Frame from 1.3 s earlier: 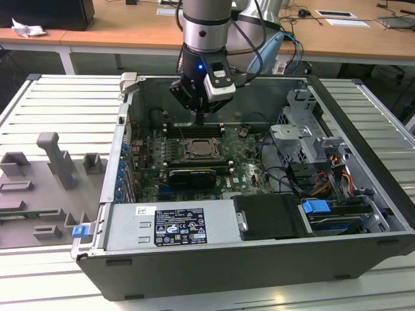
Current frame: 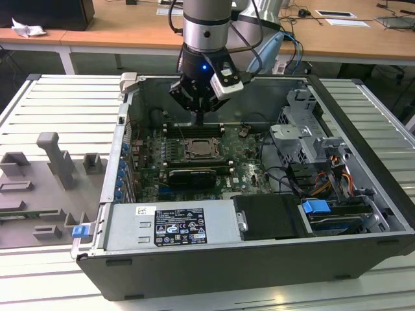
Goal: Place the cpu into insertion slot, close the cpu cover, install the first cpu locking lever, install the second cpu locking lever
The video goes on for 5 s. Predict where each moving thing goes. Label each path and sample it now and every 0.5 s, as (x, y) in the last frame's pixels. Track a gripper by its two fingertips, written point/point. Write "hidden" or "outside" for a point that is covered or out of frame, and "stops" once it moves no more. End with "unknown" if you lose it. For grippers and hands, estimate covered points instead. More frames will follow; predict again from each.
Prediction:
gripper: (199, 126)/(199, 126) (199, 126)/(199, 126) (199, 126)/(199, 126) (199, 126)/(199, 126) (192, 127)/(192, 127) (184, 128)/(184, 128) (183, 129)/(183, 129) (173, 131)/(173, 131) (170, 130)/(170, 130) (170, 127)/(170, 127) (170, 125)/(170, 125)

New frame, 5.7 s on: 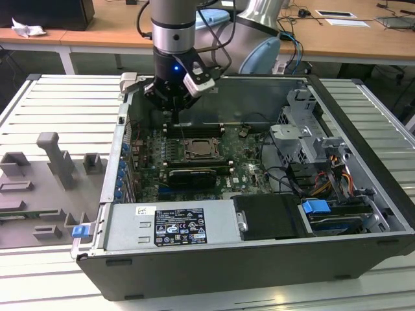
metal CPU locking lever: (182, 133) (192, 133) (197, 133) stops
gripper: (174, 125)/(174, 125) (180, 125)/(180, 125) (190, 126)/(189, 126) (191, 127)/(191, 127) (193, 128)/(193, 128) (195, 129)/(194, 129) (195, 127)/(194, 127) (197, 129)/(196, 129) (198, 131)/(198, 131) stops

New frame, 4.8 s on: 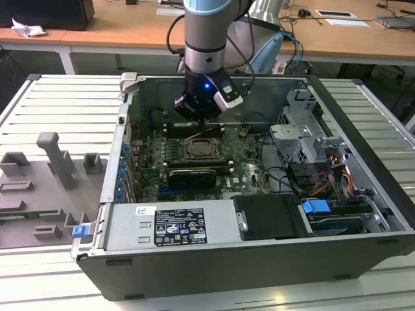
gripper: (200, 133)/(200, 133) (202, 134)/(202, 134) (203, 134)/(203, 134) (203, 134)/(203, 134) (206, 134)/(206, 134) (206, 135)/(206, 135) (206, 136)/(206, 136) stops

